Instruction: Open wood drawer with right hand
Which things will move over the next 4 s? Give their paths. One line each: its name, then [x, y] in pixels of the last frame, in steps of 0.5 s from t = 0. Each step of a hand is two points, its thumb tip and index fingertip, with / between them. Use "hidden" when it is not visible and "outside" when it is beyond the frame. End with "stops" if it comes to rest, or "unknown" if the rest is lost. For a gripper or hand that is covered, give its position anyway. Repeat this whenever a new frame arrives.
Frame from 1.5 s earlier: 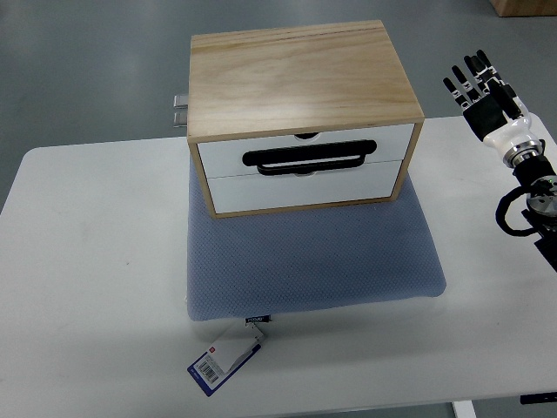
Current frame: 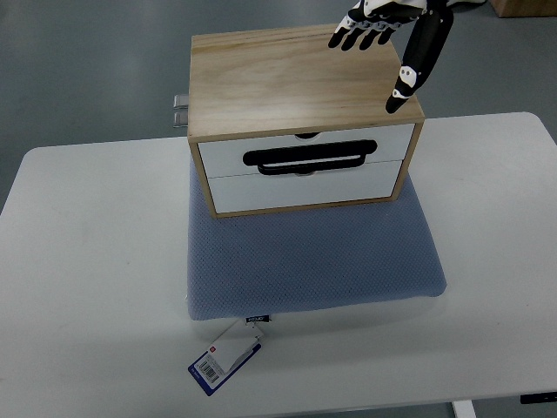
white-front wooden drawer with black handle: [307, 152] [307, 152] [307, 152] [307, 152] [312, 167] [317, 179] stops
black and white robot hand: [390, 111]/[332, 45] [362, 150]/[314, 90] [333, 190]/[297, 135] [337, 215]/[304, 168] [357, 244]/[307, 202] [379, 263]/[318, 219] [371, 164]/[305, 105] outside outside

